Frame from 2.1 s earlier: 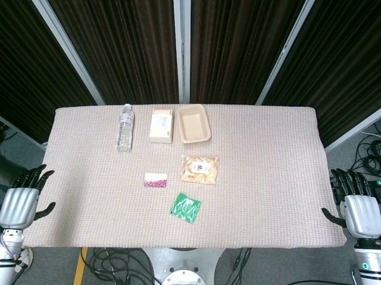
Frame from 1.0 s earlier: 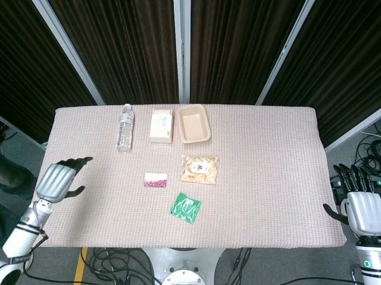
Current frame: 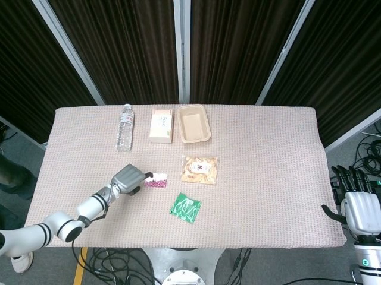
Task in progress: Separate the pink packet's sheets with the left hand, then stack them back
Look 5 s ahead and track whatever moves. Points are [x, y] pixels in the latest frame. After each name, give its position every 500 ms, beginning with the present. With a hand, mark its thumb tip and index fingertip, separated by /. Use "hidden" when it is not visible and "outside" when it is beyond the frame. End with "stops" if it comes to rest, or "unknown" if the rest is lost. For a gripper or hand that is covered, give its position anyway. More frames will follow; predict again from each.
pink patterned sheet: [156, 180] [156, 181] [156, 186] [158, 202] [158, 205] stops
pink patterned sheet: [156, 180] [156, 181] [156, 182] [157, 188] [156, 188] [154, 189] [145, 189] [142, 189] [140, 189] [134, 189] [133, 190]
left robot hand: [139, 188]/[152, 176] [142, 186]/[154, 176] [142, 192]/[154, 181] [142, 206]/[156, 195] [145, 199]/[160, 188] [147, 198]/[161, 188] [137, 198]/[149, 188] [125, 198]/[137, 188] [135, 199]/[148, 188] [133, 199]/[145, 187] [140, 189]/[151, 174]
right robot hand: [323, 205]/[332, 167] [323, 206]/[333, 168] [325, 206]/[334, 168] [326, 207]/[336, 169] [327, 207]/[338, 169] [328, 208]/[339, 170] [327, 208]/[338, 170] [327, 208]/[338, 170] [328, 209]/[340, 171] stops

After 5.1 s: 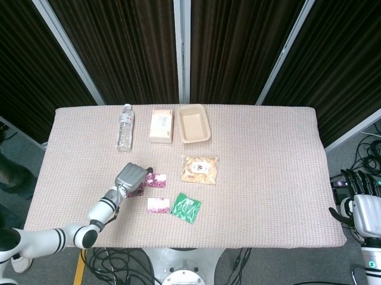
pink patterned sheet: [156, 180] [156, 180] [156, 180] [156, 181] [153, 185] [151, 196] [156, 203] [158, 205] stops
left robot hand: [141, 188]/[152, 172] [148, 189]/[156, 171] [150, 188]/[157, 171] [150, 188]/[156, 172] [146, 192]/[152, 176] [143, 204]/[149, 186] [148, 212]/[155, 194] [151, 213]/[157, 196] [153, 214]/[159, 196] [147, 204]/[154, 184] [129, 199]/[134, 179]

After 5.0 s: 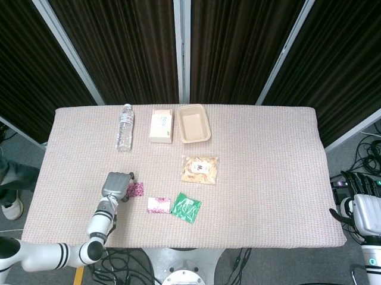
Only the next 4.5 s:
pink patterned sheet: [133, 190] [133, 190] [133, 190] [143, 194] [154, 202] [158, 205] stops
left robot hand: [128, 198]/[133, 179] [129, 199]/[133, 181] [129, 198]/[132, 182] [138, 201]/[142, 186] [147, 209]/[152, 193] [150, 212]/[156, 196] [152, 213]/[158, 196] [154, 214]/[160, 197] [146, 201]/[152, 178] [104, 184]/[105, 159]

